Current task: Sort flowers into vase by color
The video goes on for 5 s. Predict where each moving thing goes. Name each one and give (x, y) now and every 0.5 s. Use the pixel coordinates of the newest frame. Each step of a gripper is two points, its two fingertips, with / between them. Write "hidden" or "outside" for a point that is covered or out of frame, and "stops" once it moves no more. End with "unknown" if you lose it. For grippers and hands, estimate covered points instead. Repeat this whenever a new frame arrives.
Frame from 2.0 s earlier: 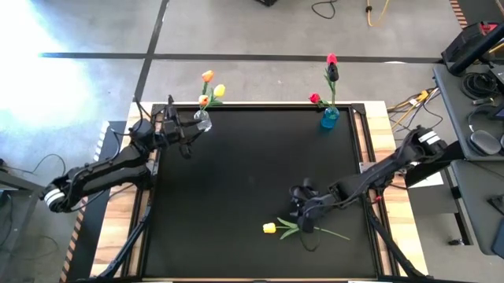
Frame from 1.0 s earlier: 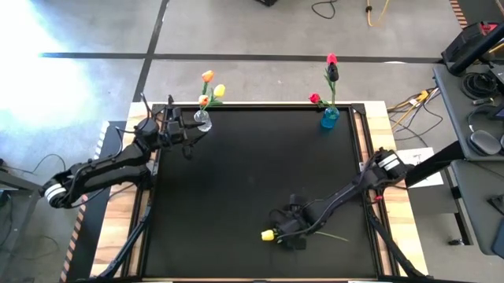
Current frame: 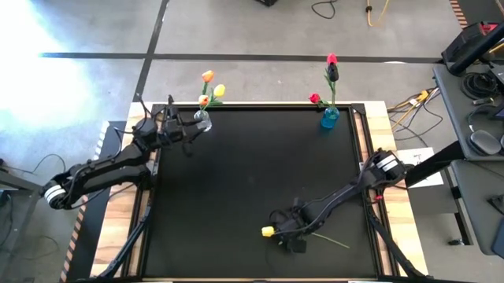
yellow tulip: (294, 233) (288, 223) (257, 193) (232, 163) (211, 134) (201, 115) (198, 105) stops
left gripper: (202, 119)/(206, 129) (200, 119)/(203, 126) (192, 118)/(194, 122) (179, 112)/(181, 115) (165, 106)/(168, 108) (162, 105)/(165, 107) (159, 103)/(162, 105) stops
right gripper: (280, 233)/(279, 230) (274, 222)/(273, 219) (247, 193)/(247, 189) (223, 163)/(223, 159) (200, 134)/(201, 130) (189, 112)/(190, 108) (186, 101)/(187, 97) (187, 100)/(188, 97) (187, 100)/(188, 97) (190, 101)/(191, 98) (194, 103)/(195, 100)

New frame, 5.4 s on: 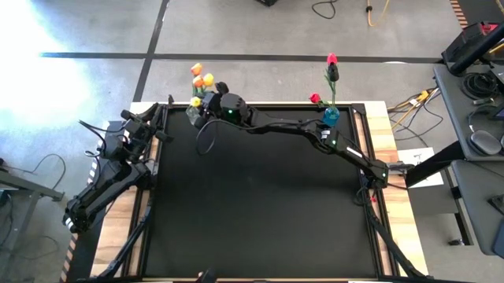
left gripper: (157, 102)/(161, 105) (158, 102)/(161, 105) (158, 102)/(161, 105) (158, 102)/(161, 105) (164, 105)/(167, 107) (173, 115)/(176, 118) (183, 127)/(186, 131) (189, 134)/(191, 138) (191, 138)/(192, 141) (192, 141)/(194, 143) (193, 141)/(195, 143)
right gripper: (198, 105)/(198, 101) (201, 106)/(202, 102) (204, 107)/(205, 102) (206, 110)/(208, 99) (216, 115)/(218, 102) (235, 133)/(236, 125) (266, 147)/(266, 144) (288, 153)/(288, 151) (301, 158)/(301, 156) (313, 161)/(313, 158) (322, 154)/(322, 152)

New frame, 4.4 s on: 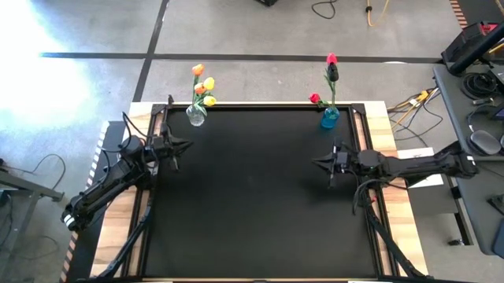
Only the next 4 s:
right gripper: (311, 162)/(311, 160) (321, 156)/(321, 154) (325, 146)/(326, 144) (322, 157)/(322, 154) (319, 167)/(319, 165) (317, 171)/(317, 168) stops

